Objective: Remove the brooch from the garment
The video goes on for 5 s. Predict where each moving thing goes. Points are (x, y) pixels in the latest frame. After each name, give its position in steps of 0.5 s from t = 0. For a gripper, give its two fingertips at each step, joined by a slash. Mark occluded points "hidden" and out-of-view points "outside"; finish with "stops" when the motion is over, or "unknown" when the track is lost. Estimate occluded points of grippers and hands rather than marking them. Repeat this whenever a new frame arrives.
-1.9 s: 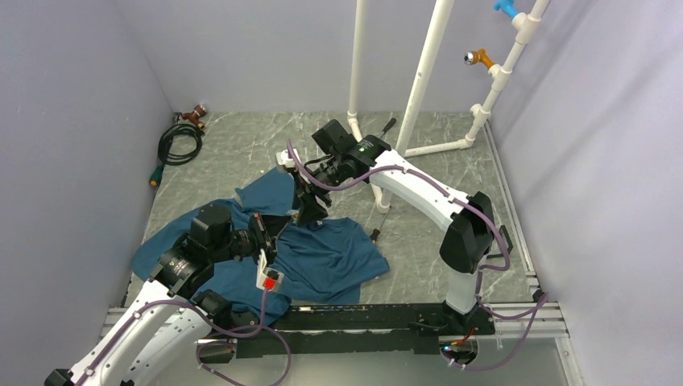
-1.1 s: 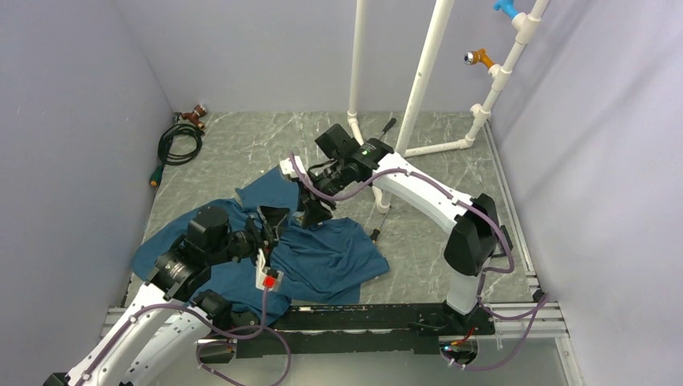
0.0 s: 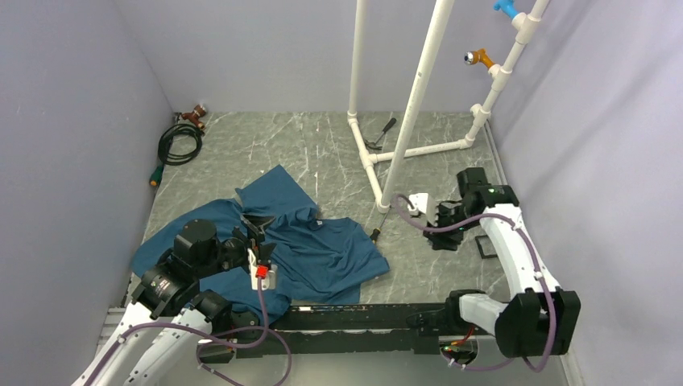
robot's left gripper: (276, 218)/(276, 243) (276, 219)/(278, 254) (275, 218)/(282, 252) (278, 214)/(285, 248) (278, 213)/(285, 247) (279, 212)/(285, 246) (277, 205)/(287, 238) (254, 156)/(275, 175) (252, 156)/(270, 173) (265, 173)/(278, 191) (268, 178)/(274, 187)
robot's right gripper: (433, 247)/(435, 234) (471, 246)/(471, 234) (489, 250)/(489, 238) (493, 250)/(493, 238) (492, 252)/(492, 240) (490, 256)/(489, 240) (489, 252)/(488, 225) (478, 245)/(479, 215) (429, 261)/(427, 230) (410, 269)/(408, 240) (405, 271)/(405, 243)

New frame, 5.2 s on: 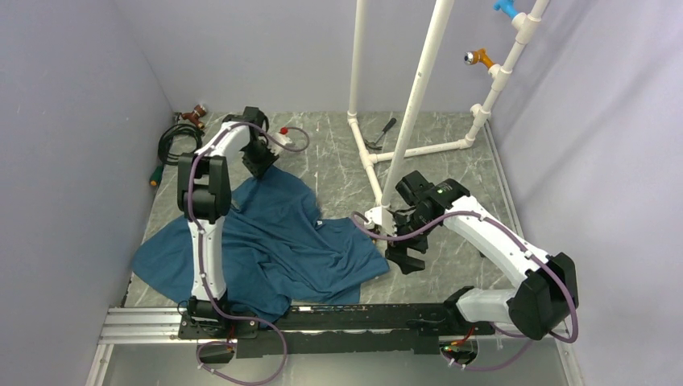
blue T-shirt: (261, 248) (255, 247) (251, 245) (249, 244) (249, 243) (249, 243) (249, 243) (248, 242) (245, 238) (240, 226) (236, 216)
black and yellow screwdriver: (378, 229) (378, 229) (375, 226) (375, 226) (375, 226) (375, 226) (375, 226) (375, 226) (374, 225) (372, 222) (367, 218)
robot's left gripper: (259, 179)/(260, 181) (213, 189)/(213, 189) (192, 191)/(192, 191) (183, 194)/(183, 194) (183, 192)/(183, 192) (191, 176)/(205, 181) (219, 176)/(229, 182) (223, 182)/(223, 182) (215, 174)/(215, 174) (206, 153)/(206, 153) (199, 132)/(199, 132)
robot's right gripper: (403, 273)/(402, 245) (383, 263)/(381, 237) (351, 246)/(351, 222) (321, 225)/(325, 206) (323, 218)/(329, 202) (330, 216)/(334, 205) (330, 218)/(333, 210) (332, 213)/(332, 213) (333, 192)/(333, 192) (326, 169)/(327, 168) (324, 154)/(324, 154)

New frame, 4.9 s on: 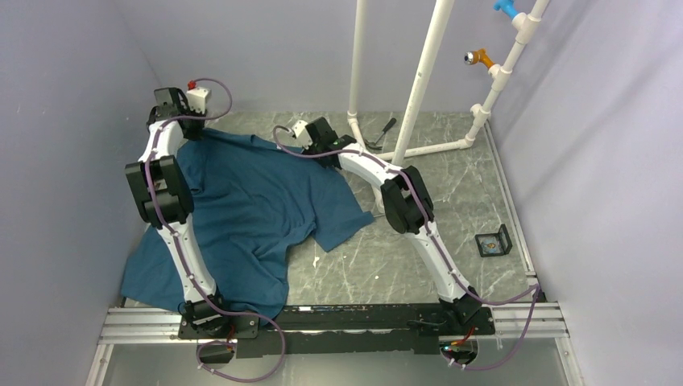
robot's left gripper: (201, 134)/(201, 134) (178, 129)/(198, 134) (188, 137)/(213, 142) (201, 170)/(224, 174) (203, 192)/(225, 199) (202, 186)/(221, 193) (201, 175)/(220, 181) (184, 160)/(205, 162) (179, 149)/(199, 151) (185, 147)/(206, 151) (190, 163)/(216, 172)
robot's right gripper: (325, 158)/(325, 158) (331, 159)/(343, 143) (338, 191)/(349, 175) (342, 199)/(350, 187) (348, 181)/(357, 170) (348, 178)/(359, 164) (329, 166)/(337, 156) (322, 169)/(326, 163) (339, 158)/(343, 153) (336, 161)/(347, 148) (315, 164)/(330, 142)

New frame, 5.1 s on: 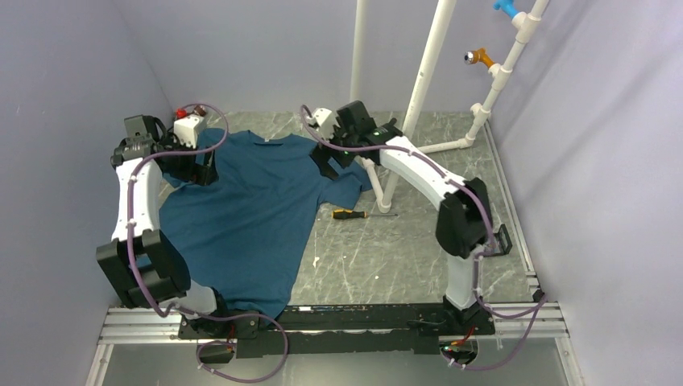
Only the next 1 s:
robot's left gripper: (192, 169)/(218, 177) (191, 199)/(221, 208) (184, 208)/(217, 216)
robot's right gripper: (322, 174)/(338, 151) (363, 229)/(377, 202) (399, 217)/(425, 196)

